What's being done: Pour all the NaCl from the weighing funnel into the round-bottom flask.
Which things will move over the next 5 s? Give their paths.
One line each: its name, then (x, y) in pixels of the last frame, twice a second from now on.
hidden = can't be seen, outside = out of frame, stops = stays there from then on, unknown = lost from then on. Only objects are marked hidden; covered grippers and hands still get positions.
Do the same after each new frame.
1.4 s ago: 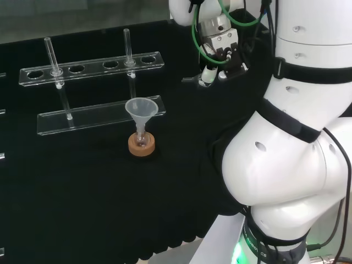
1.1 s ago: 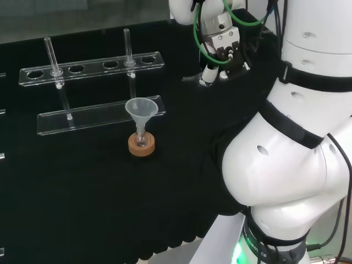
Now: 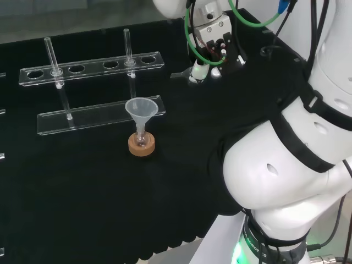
clear glass weighing funnel: (187, 74) (181, 80) (175, 85) (169, 91) (163, 96) (163, 95) (161, 95) (161, 94) (162, 94) (161, 94) (154, 93)
robot's hand: (197, 75) (192, 80) (187, 86) (180, 91) (176, 95) (175, 92) (174, 90) (174, 89) (173, 89) (171, 87) (166, 86)

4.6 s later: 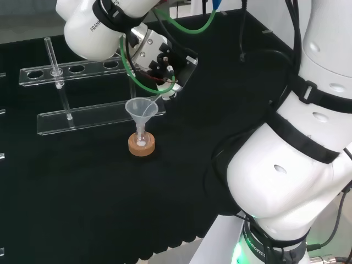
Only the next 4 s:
clear glass weighing funnel: (161, 94) (153, 92) (153, 92) (151, 95) (150, 95) (150, 94) (151, 93) (154, 90) (162, 82)
robot's hand: (171, 87) (165, 84) (167, 82) (163, 86) (162, 84) (162, 84) (164, 80) (168, 81) (174, 79)

